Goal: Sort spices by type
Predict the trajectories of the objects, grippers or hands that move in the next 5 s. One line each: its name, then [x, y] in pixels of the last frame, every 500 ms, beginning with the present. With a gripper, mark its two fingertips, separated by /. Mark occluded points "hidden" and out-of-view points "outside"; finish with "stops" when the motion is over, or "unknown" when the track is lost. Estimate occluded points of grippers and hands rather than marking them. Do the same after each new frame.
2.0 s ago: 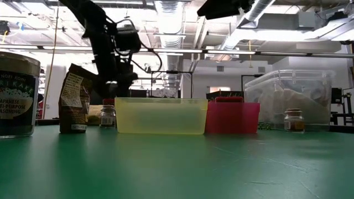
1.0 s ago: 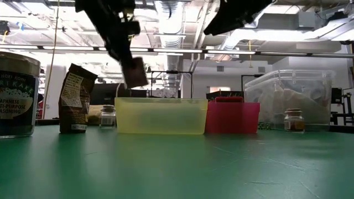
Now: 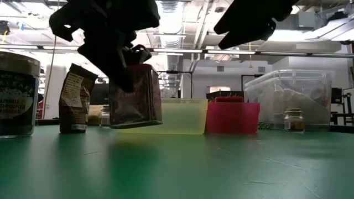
red smoked paprika tin: [136, 96] [140, 106] [142, 110] [142, 110] [143, 110] [144, 110] [147, 107] [169, 83] [206, 53] [206, 71] [201, 72]
robot's left gripper: [142, 92]/[129, 89] [153, 77]/[137, 73] [134, 44]/[122, 39] [120, 28]/[110, 16] [119, 26]/[111, 14] [119, 26]/[111, 14] [119, 27]/[110, 15] [116, 31]/[107, 21] [120, 26]/[111, 17] stops
robot's right gripper: [216, 30]/[220, 46] [207, 29]/[212, 48] [159, 48]/[171, 60] [128, 67]/[143, 73] [136, 78]/[150, 84] [146, 91]/[156, 96] [149, 94]/[156, 97] [174, 62]/[177, 68] [213, 38]/[222, 39] [201, 63]/[213, 62] [194, 67]/[208, 67]

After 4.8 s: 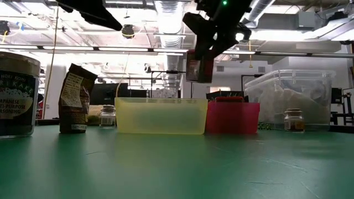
red smoked paprika tin: [200, 66] [202, 81] [214, 85] [221, 88] [221, 101] [221, 107] [222, 109] [223, 111] [225, 111] [228, 111] [230, 110]
red plastic bin: [232, 118] [232, 118] [234, 118] [237, 118] [239, 118] [240, 118] [240, 118] [242, 118] [244, 118] [246, 118] [247, 118]
spice tin with red lid: [229, 114] [229, 114] [241, 114] [248, 114] [252, 114] [252, 114] [253, 114] [256, 114] [259, 115] [262, 115] [264, 115]
robot's left gripper: [120, 27]/[111, 18] [119, 28]/[109, 19] [118, 30]/[107, 21] [117, 30]/[107, 21] [117, 30]/[107, 21] [117, 31]/[107, 22] [117, 31]/[107, 22] [115, 33]/[105, 24] stops
robot's right gripper: [196, 58]/[209, 58] [197, 74]/[211, 75] [211, 77]/[226, 77] [216, 80]/[233, 80] [216, 95]/[231, 92] [211, 95]/[230, 91] [219, 83]/[235, 77] [217, 102]/[232, 97] [225, 96]/[241, 91] [233, 85]/[238, 79] [250, 89]/[248, 85]

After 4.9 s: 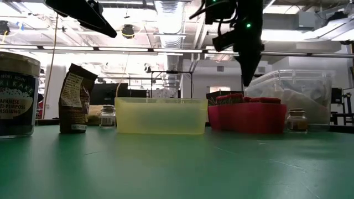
red smoked paprika tin: [230, 111] [229, 110] [227, 110] [226, 109] [219, 108] stops
red plastic bin: [247, 118] [246, 118] [245, 118] [244, 118] [239, 118] stops
spice tin with red lid: [264, 115] [261, 115] [258, 114] [256, 114] [246, 113] stops
brown spice pouch: [76, 99] [76, 99] [76, 99] [76, 99] [76, 99] [76, 99] [76, 99] [76, 99] [74, 99] [71, 94] [95, 71]
robot's left gripper: [115, 34]/[104, 26] [114, 35]/[103, 28] [113, 36]/[102, 29] [113, 36]/[102, 28] [113, 36]/[103, 28] [108, 42]/[96, 34] [95, 51]/[91, 38] [100, 59]/[101, 57] [87, 76]/[90, 80] [82, 79]/[82, 79] [106, 43]/[106, 43]
robot's right gripper: [247, 87]/[248, 84] [252, 90]/[248, 89] [257, 109]/[254, 105] [230, 108]/[231, 108] [208, 96]/[213, 99] [222, 82]/[224, 82] [217, 71]/[225, 67] [205, 47]/[218, 46] [208, 42]/[220, 41] [210, 39]/[221, 38] [210, 39]/[222, 38]

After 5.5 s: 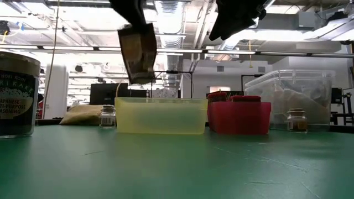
brown spice pouch: [138, 54] [141, 83] [141, 105] stops
robot's left gripper: [145, 33]/[145, 33] [145, 61]/[145, 61] [141, 85]/[141, 85] [136, 87]/[131, 89] [140, 67]/[126, 73] [86, 69]/[75, 64] [74, 48]/[55, 40] [54, 50]/[1, 32] [52, 66]/outside [42, 83]/outside [39, 100]/outside

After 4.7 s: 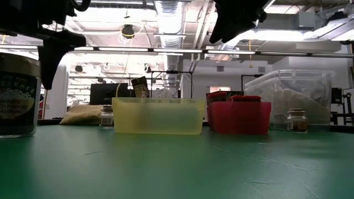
furikake seasoning jar: [14, 95] [17, 96] [53, 90] [98, 81] [143, 72] [149, 86] [156, 101] [158, 107] stops
robot's left gripper: [43, 88]/outside [42, 101]/outside [84, 73]/[56, 72] [125, 51]/[113, 48] [147, 75]/[139, 75] [158, 94]/[149, 95] [163, 97]/[155, 100] [164, 90]/[155, 94] [137, 70]/[132, 68] [111, 92]/[105, 91] [115, 102]/[109, 105]
robot's right gripper: [210, 42]/[223, 41] [210, 42]/[223, 41] [218, 46]/[229, 43] [224, 63]/[234, 58] [203, 63]/[211, 59] [228, 66]/[237, 64] [239, 47]/[248, 49] [239, 48]/[248, 50] [239, 47]/[247, 49] [236, 42]/[245, 45] [237, 43]/[245, 45]

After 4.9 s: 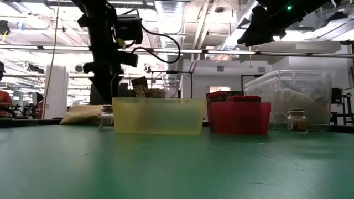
small glass jar with white label: [108, 117] [108, 117] [111, 117] [121, 105] [147, 84] hidden hidden hidden hidden hidden hidden
robot's left gripper: [116, 100]/[111, 102] [112, 109]/[107, 112] [114, 110]/[112, 112] [119, 100]/[117, 100] [146, 67]/[147, 69] [159, 85]/[159, 88] [164, 101]/[164, 103] [162, 105]/[162, 107] [160, 99]/[160, 103] [176, 58]/[176, 60] [165, 60]/[159, 62]
robot's right gripper: [237, 43]/[245, 45] [237, 43]/[245, 45] [237, 43]/[245, 45] [237, 43]/[245, 45] [237, 43]/[245, 45] [237, 43]/[245, 45] [237, 43]/[245, 45] [237, 42]/[245, 45] [237, 42]/[245, 45] [244, 55]/[252, 58] [265, 70]/[273, 73]

